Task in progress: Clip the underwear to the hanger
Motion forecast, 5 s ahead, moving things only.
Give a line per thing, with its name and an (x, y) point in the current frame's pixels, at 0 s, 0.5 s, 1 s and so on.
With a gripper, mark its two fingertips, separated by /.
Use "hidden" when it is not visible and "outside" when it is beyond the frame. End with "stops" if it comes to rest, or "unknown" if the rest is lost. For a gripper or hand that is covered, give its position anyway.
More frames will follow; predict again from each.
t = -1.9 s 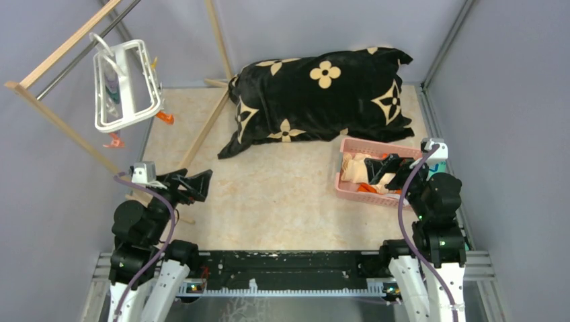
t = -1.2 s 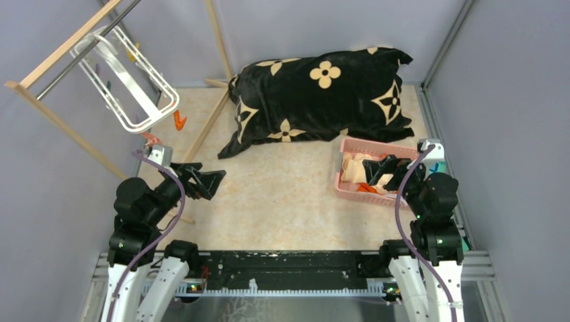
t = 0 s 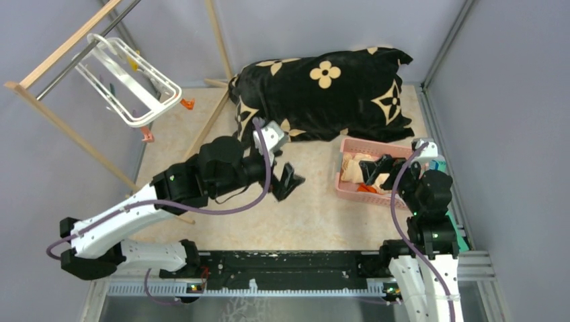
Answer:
robot's left gripper: (283, 153)/(304, 176) (216, 78)/(256, 84) (153, 73)/(201, 74) (146, 66)/(199, 68) (258, 41)/(299, 63) (235, 41)/(270, 58) (253, 110)/(278, 124) (246, 161)/(268, 169) (248, 177)/(269, 182) stops
robot's right gripper: (361, 160)/(387, 160) (360, 160)/(385, 160) (349, 157)/(372, 158) (290, 125)/(311, 122) (316, 125)/(339, 123) (312, 131)/(334, 133) (330, 102)/(353, 105) (265, 91)/(285, 91) (179, 117)/(201, 123) (151, 120)/(166, 131) (152, 115)/(156, 119)

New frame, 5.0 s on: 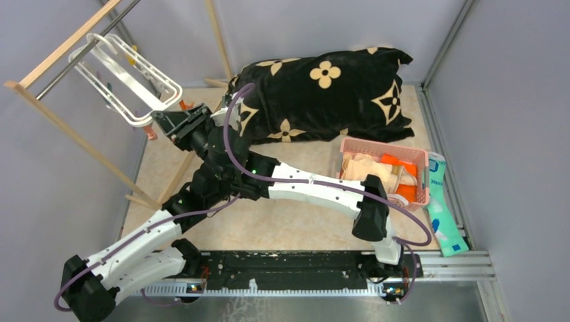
white clip hanger: (129, 80) (134, 76) (148, 67) (143, 64) (147, 58) (161, 49) (162, 46) (169, 38) (161, 40) stops
robot's left gripper: (247, 177)/(268, 183) (247, 178)/(268, 184) (247, 179)/(268, 185) (247, 179)/(268, 185) (226, 168)/(248, 170) (188, 156)/(214, 159) (154, 138)/(190, 145) (160, 139)/(195, 148) (161, 137)/(196, 147) (168, 107)/(200, 122) (169, 79)/(193, 93)
robot's right gripper: (152, 114)/(156, 118) (147, 102)/(148, 103) (150, 64)/(151, 65) (148, 58)/(149, 59) (154, 53)/(154, 54) (163, 54)/(163, 54) (171, 50)/(172, 50) (188, 38)/(196, 47) (198, 47)/(201, 51) (203, 52)/(205, 54) (205, 53)/(207, 55)

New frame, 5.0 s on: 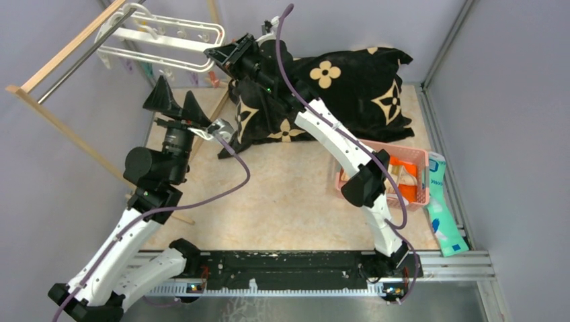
white clip hanger: (160, 42) (159, 45) (159, 50) (159, 49) (156, 40) (136, 37) (154, 54) (197, 98) (251, 149) (264, 160) (266, 156)
robot's left gripper: (166, 76)/(190, 90) (184, 68)/(200, 83) (189, 62)/(199, 72) (190, 58)/(192, 60) (174, 39)/(178, 42) (145, 10)/(150, 12) (159, 28)/(163, 29) (215, 83)/(219, 86) (273, 144)/(274, 147) (280, 163)/(281, 165) (287, 147)/(287, 151)
robot's right gripper: (205, 53)/(207, 56) (204, 55)/(206, 58) (205, 57)/(207, 59) (203, 51)/(210, 59) (235, 70)/(246, 78) (261, 93)/(272, 100) (279, 102)/(290, 108) (312, 110)/(326, 115) (350, 128)/(368, 133) (346, 160)/(366, 162) (335, 173)/(354, 173)

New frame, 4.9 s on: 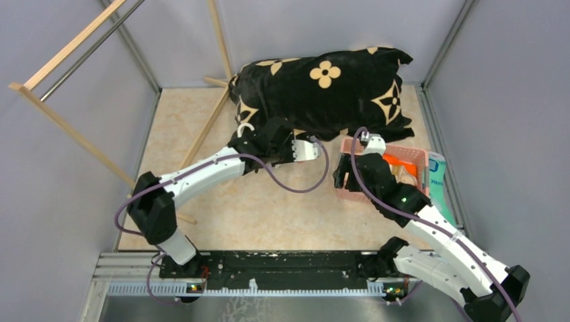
white clip hanger: (266, 154) (263, 170) (262, 172) (262, 170) (261, 168) stops
robot's left gripper: (285, 149)/(285, 152) (281, 128)/(285, 149) (262, 112)/(283, 131) (255, 179)/(276, 187) (267, 203)/(288, 211) (265, 185)/(286, 189) (280, 186)/(300, 193) (276, 189)/(296, 197) (274, 185)/(294, 192) stops
robot's right gripper: (335, 173)/(354, 174) (337, 170)/(357, 172) (353, 168)/(374, 174) (373, 165)/(394, 176) (378, 166)/(399, 178) (383, 172)/(406, 185) (393, 178)/(407, 188) (393, 186)/(394, 186) (404, 153)/(409, 156) (382, 184)/(398, 194) (387, 187)/(389, 188)

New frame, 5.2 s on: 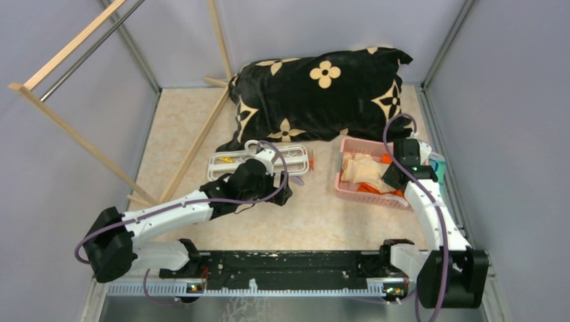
beige underwear: (373, 173) (377, 156) (344, 155) (310, 175) (300, 183) (296, 186) (286, 178) (274, 165) (266, 157) stops
robot's left gripper: (270, 184)/(291, 192) (253, 154)/(276, 160) (250, 131)/(271, 150) (282, 127)/(288, 160) (294, 146)/(294, 173) (296, 157)/(296, 157) (274, 141)/(274, 141) (265, 129)/(265, 129) (266, 125)/(266, 125) stops
robot's right gripper: (390, 181)/(391, 181) (390, 133)/(391, 133) (344, 117)/(345, 117) (303, 147)/(304, 147) (298, 149)/(298, 149) (296, 153)/(296, 153) (302, 182)/(310, 165) (299, 184)/(308, 165) (288, 181)/(298, 163) (287, 178)/(295, 163) (282, 184)/(288, 173)

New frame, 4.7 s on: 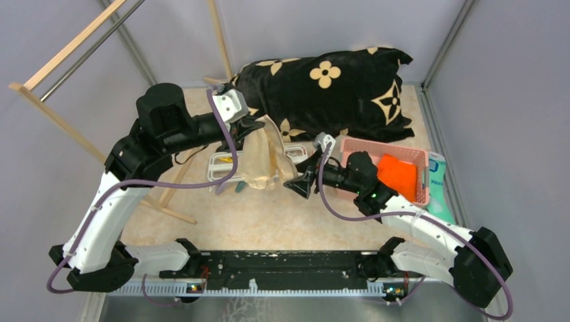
white clip hanger: (259, 164) (259, 164) (259, 164) (259, 164) (259, 164) (259, 164) (259, 164) (259, 164) (259, 164) (258, 162) (265, 153)
beige underwear: (265, 157) (268, 161) (277, 180) (278, 213) (278, 227) (278, 219) stops
robot's left gripper: (264, 123)/(264, 123) (266, 122)/(266, 122) (241, 158)/(241, 158) (220, 189)/(220, 189) (239, 191)/(239, 191) (237, 182)/(244, 181) (214, 172)/(233, 166) (212, 184)/(230, 175) (217, 186)/(234, 178) (216, 186)/(234, 178) (208, 166)/(229, 162)
robot's right gripper: (283, 183)/(291, 168) (288, 177)/(289, 175) (316, 180)/(317, 180) (321, 222)/(321, 222) (314, 208)/(315, 207) (314, 197)/(319, 195) (306, 175)/(320, 165) (281, 184)/(285, 167) (276, 183)/(278, 166) (277, 176)/(278, 166) (279, 166)/(280, 161)

